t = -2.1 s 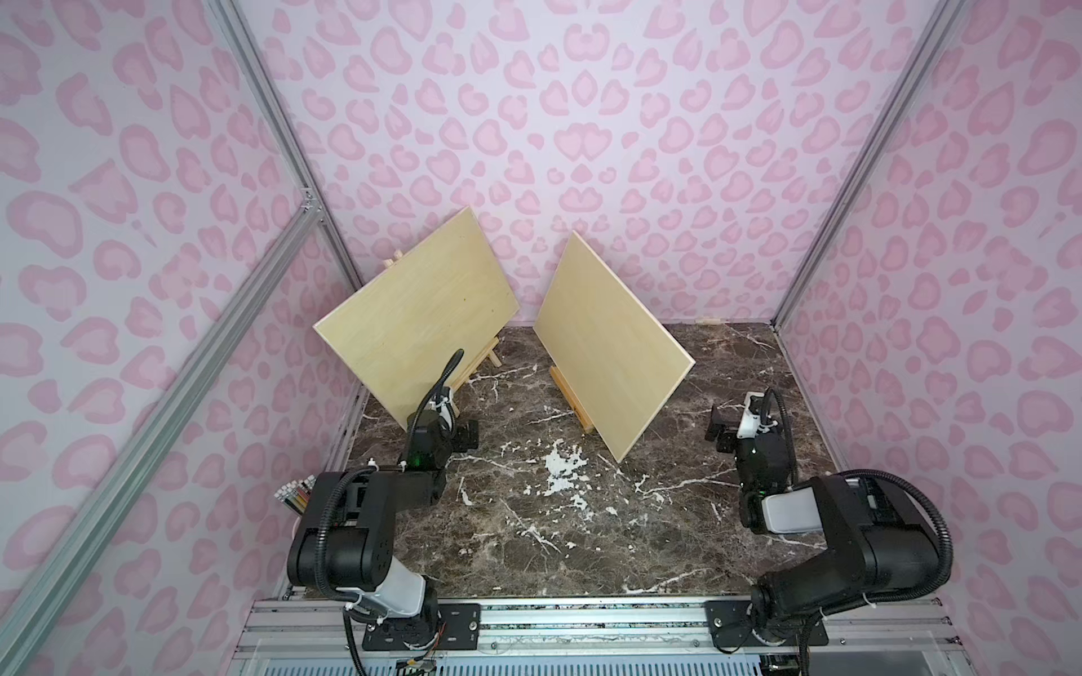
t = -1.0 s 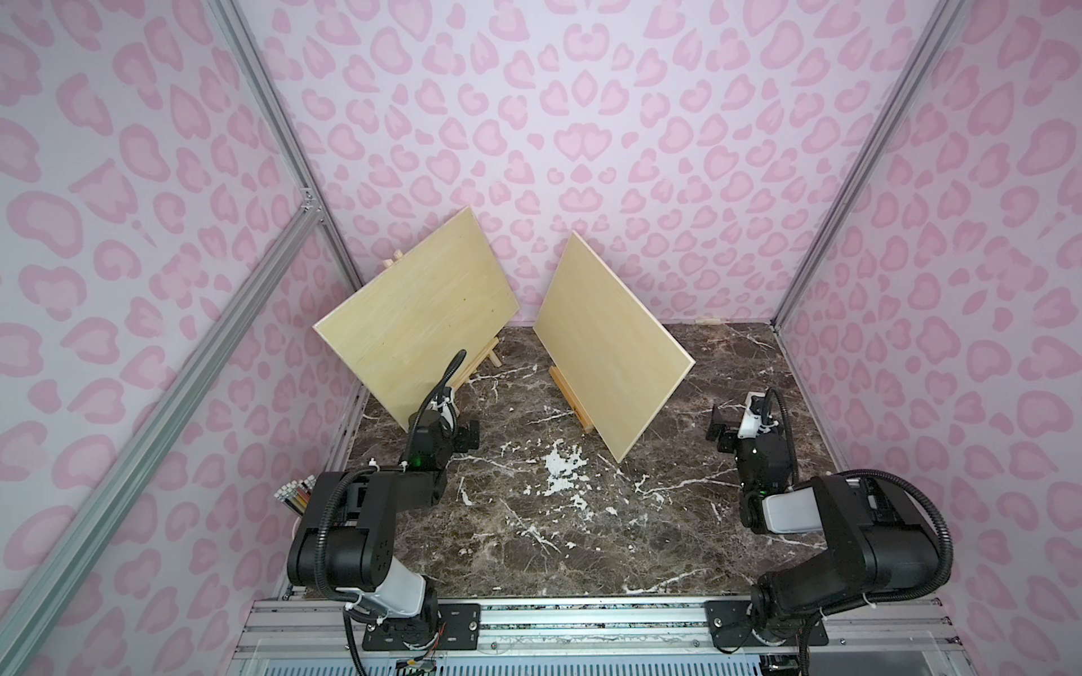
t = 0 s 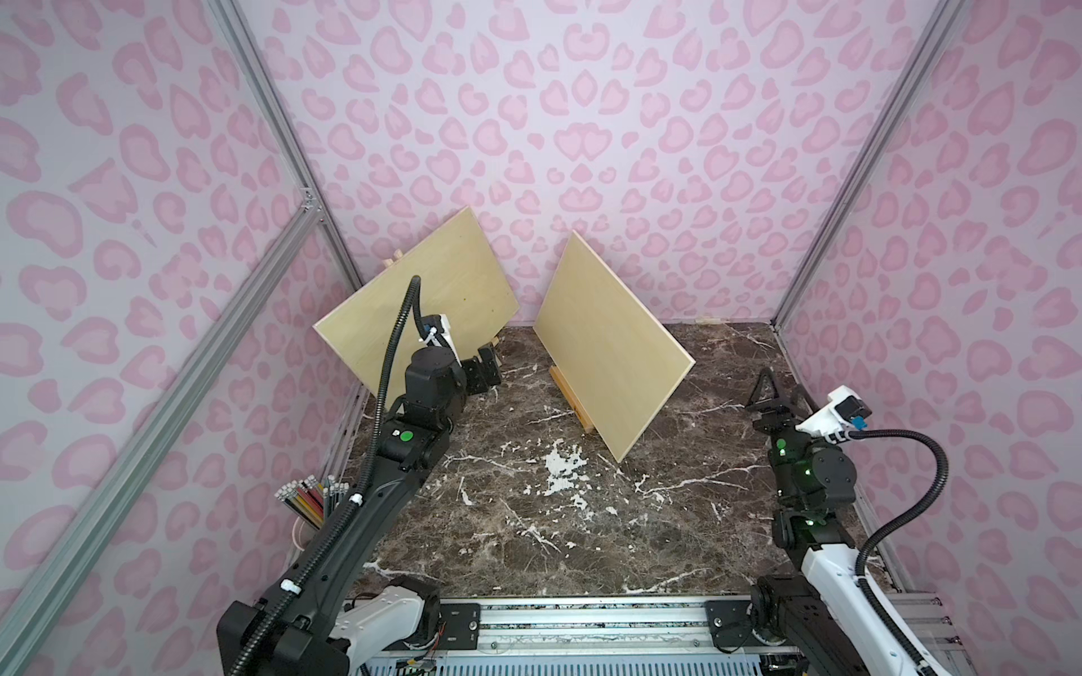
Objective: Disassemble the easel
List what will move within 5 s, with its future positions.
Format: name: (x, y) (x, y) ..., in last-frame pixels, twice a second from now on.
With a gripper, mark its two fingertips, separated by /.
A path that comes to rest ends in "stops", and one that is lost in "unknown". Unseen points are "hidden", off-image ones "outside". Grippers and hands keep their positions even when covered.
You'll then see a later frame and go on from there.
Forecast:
smaller plywood board: (607, 345) (607, 345) (607, 345) (607, 345) (607, 345) (609, 346) (612, 350) (609, 357) (607, 363) (642, 354) (678, 344)
robot's left gripper: (446, 356)/(492, 346) (503, 388)/(536, 377) (516, 409)/(548, 397) (522, 409)/(554, 397) (525, 408)/(557, 397) (527, 406)/(558, 395) (526, 411)/(557, 399) (525, 407)/(555, 394) (527, 415)/(555, 397) (534, 405)/(555, 380) (559, 371)/(572, 348)
robot's right gripper: (765, 369)/(795, 384) (665, 293)/(698, 294) (656, 331)/(684, 329) (659, 373)/(683, 373) (658, 363)/(670, 364) (659, 362)/(661, 362) (663, 363)/(666, 362) (667, 351)/(669, 351) (667, 347)/(669, 347) (677, 335)/(680, 335) (735, 338)/(736, 339)

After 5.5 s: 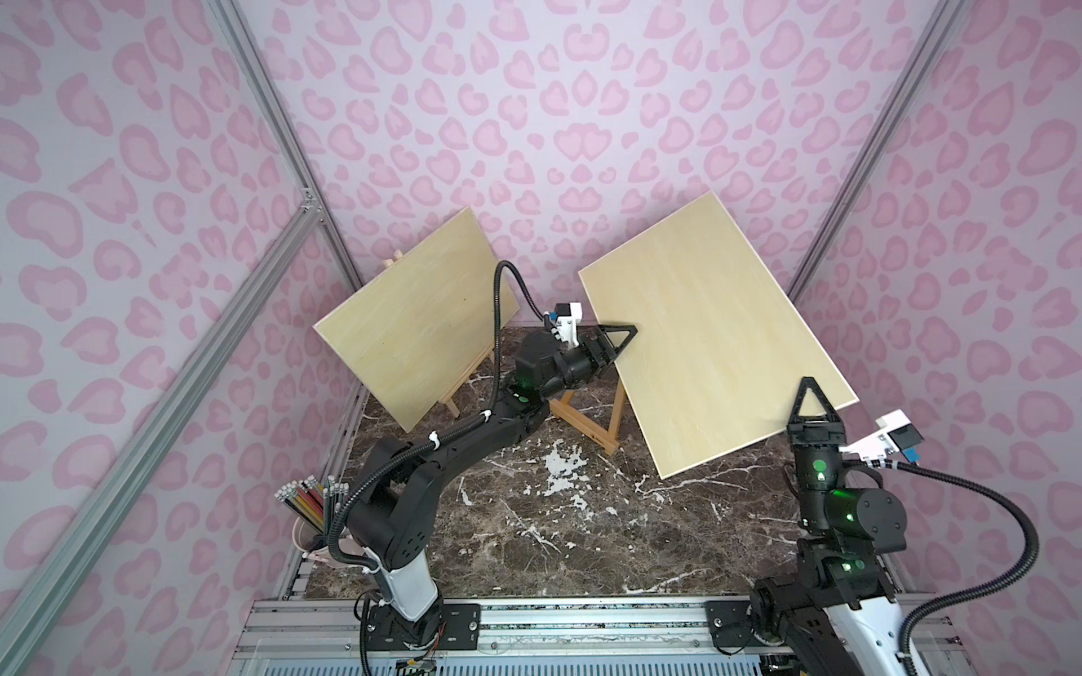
smaller plywood board: (713, 335) (739, 360) (764, 385) (772, 401) (754, 401) (736, 401) (737, 406) (743, 412) stops
robot's left gripper: (624, 346)/(636, 330) (688, 362)/(707, 348) (690, 380)/(718, 369) (674, 390)/(705, 384) (674, 394)/(706, 388) (678, 400)/(710, 395) (680, 400)/(712, 395) (678, 404)/(710, 399) (678, 406)/(710, 400) (678, 403)/(711, 398) (693, 389)/(729, 385)
robot's right gripper: (808, 377)/(808, 378) (859, 438)/(859, 440) (851, 447)/(853, 451) (850, 424)/(851, 427) (821, 422)/(821, 425) (792, 435)/(791, 439) (796, 457)/(796, 462) (819, 471)/(817, 478) (803, 460)/(805, 490) (823, 462)/(829, 506) (817, 433)/(829, 476)

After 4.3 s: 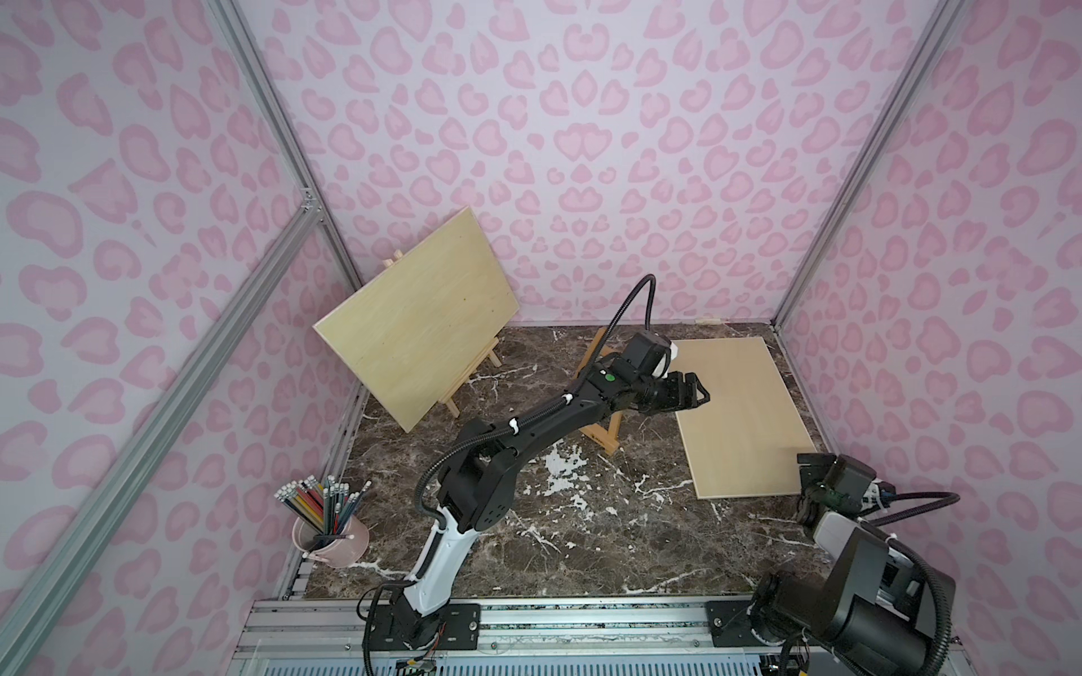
small orange wooden easel: (598, 390) (598, 390) (598, 390) (598, 390) (598, 390) (591, 390) (587, 391) (587, 392) (585, 393) (579, 395) (572, 399)
robot's left gripper: (678, 404)/(710, 398) (682, 396)/(715, 390) (669, 341)/(708, 344) (555, 348)/(591, 343) (521, 364)/(552, 350) (542, 384)/(569, 371) (559, 388)/(588, 382) (592, 387)/(623, 391) (584, 380)/(614, 385) (526, 405)/(553, 394) (512, 431)/(537, 416)
robot's right gripper: (813, 457)/(818, 499) (820, 456)/(828, 502) (755, 377)/(781, 403) (613, 379)/(640, 373) (609, 391)/(626, 388) (606, 393)/(618, 392) (604, 392)/(626, 388) (649, 366)/(670, 371) (616, 396)/(635, 394) (594, 377)/(606, 376) (580, 382)/(585, 380)

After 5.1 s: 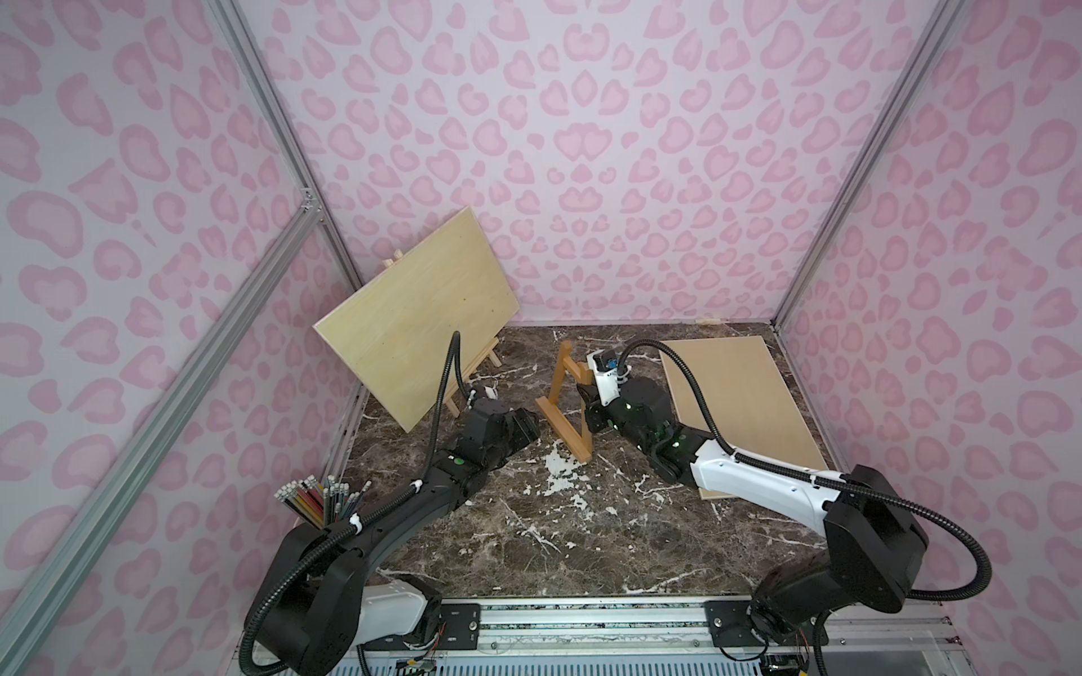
small orange wooden easel: (571, 401) (583, 423) (578, 437) (576, 445) (583, 443) (585, 432) (583, 412) (565, 402) (578, 402) (573, 392) (563, 378)
robot's left gripper: (512, 432)/(537, 417) (509, 362)/(539, 345) (557, 352)/(577, 348) (582, 397)/(598, 396) (587, 422)/(593, 422) (566, 398)/(569, 397) (527, 383)/(533, 380) (515, 377)/(522, 374) (510, 380)/(519, 376) (496, 393)/(509, 389) (481, 406)/(495, 402)
robot's right gripper: (579, 385)/(584, 382) (588, 415)/(592, 410) (584, 442)/(586, 436) (585, 444)/(587, 438) (600, 434)/(602, 428) (606, 422)/(610, 417) (605, 392)/(608, 389) (593, 376)/(595, 376) (614, 380)/(615, 382) (612, 371)/(614, 373) (595, 358)/(596, 361)

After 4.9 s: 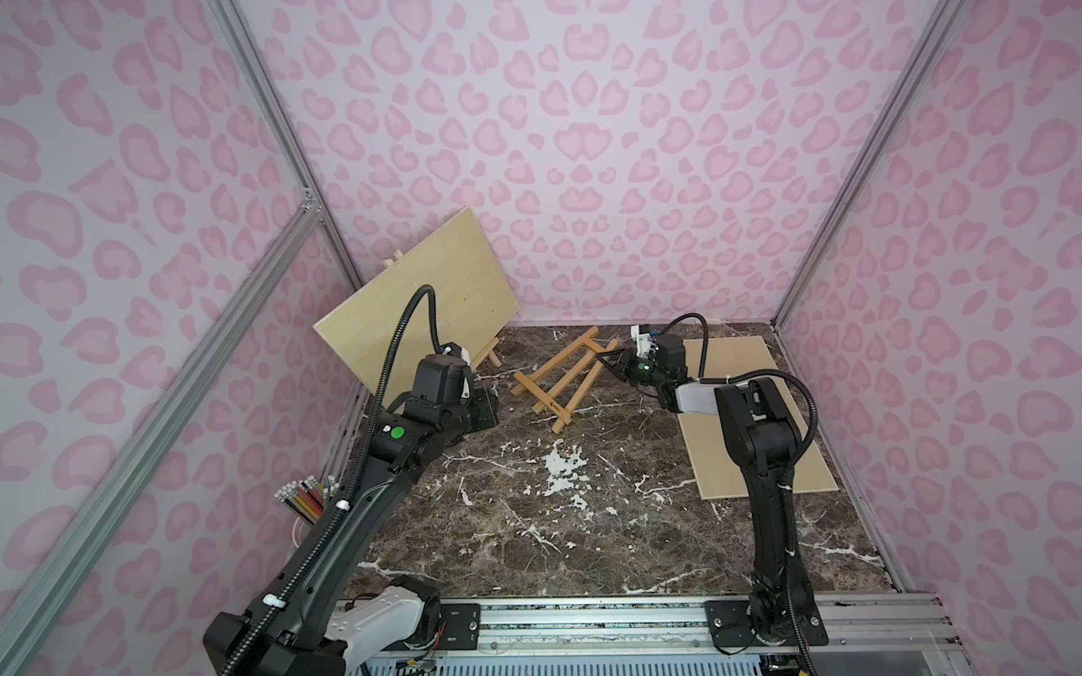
robot's left gripper: (483, 404)/(497, 400) (478, 408)/(494, 404) (470, 406)/(493, 399) (445, 407)/(484, 392) (389, 391)/(433, 366) (335, 359)/(379, 328) (314, 377)/(347, 345) (334, 355)/(363, 334) (351, 351)/(373, 339) (375, 346)/(378, 346) (360, 340)/(364, 339)
robot's right gripper: (598, 358)/(600, 360) (586, 352)/(588, 355) (592, 350)/(601, 358) (596, 336)/(616, 347) (598, 352)/(620, 352) (569, 439)/(589, 422) (567, 452)/(586, 431) (561, 457)/(579, 435) (556, 463)/(573, 439) (551, 466)/(567, 442) (548, 469)/(564, 444)

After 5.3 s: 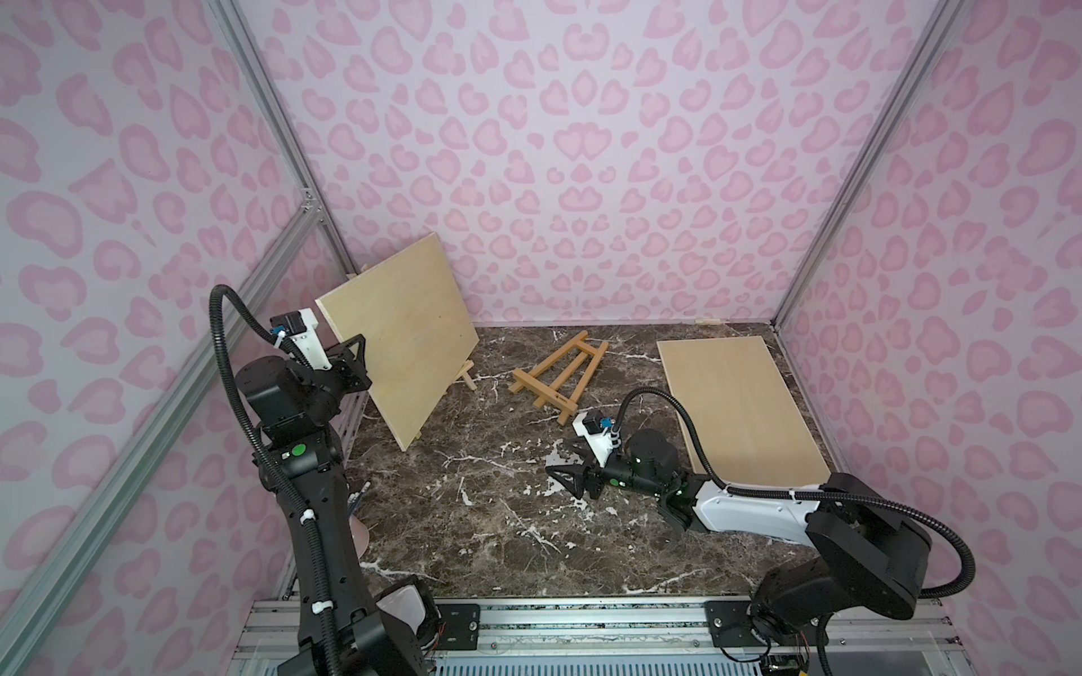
larger plywood board: (402, 335) (419, 348) (424, 343) (423, 328) (451, 317) (478, 313) (510, 307) (550, 307) (574, 319) (591, 326) (597, 331)
tall pale wooden easel: (407, 355) (412, 372) stops
robot's left gripper: (358, 338)/(363, 337) (361, 320)/(365, 318) (350, 312)/(354, 310) (346, 293)/(351, 291) (374, 282)/(378, 281) (384, 269)/(387, 267) (413, 246)/(415, 245) (458, 236)/(461, 234) (484, 236)/(487, 233) (500, 236)/(502, 232) (507, 239)/(508, 235)
robot's right gripper: (547, 469)/(562, 445) (543, 469)/(559, 445) (540, 465)/(556, 443) (548, 356)/(563, 345) (551, 306)/(551, 300) (575, 311)/(569, 313) (613, 327)/(611, 327) (638, 361)/(639, 363) (654, 382)/(652, 378) (666, 378)/(663, 378) (674, 378)/(671, 380)

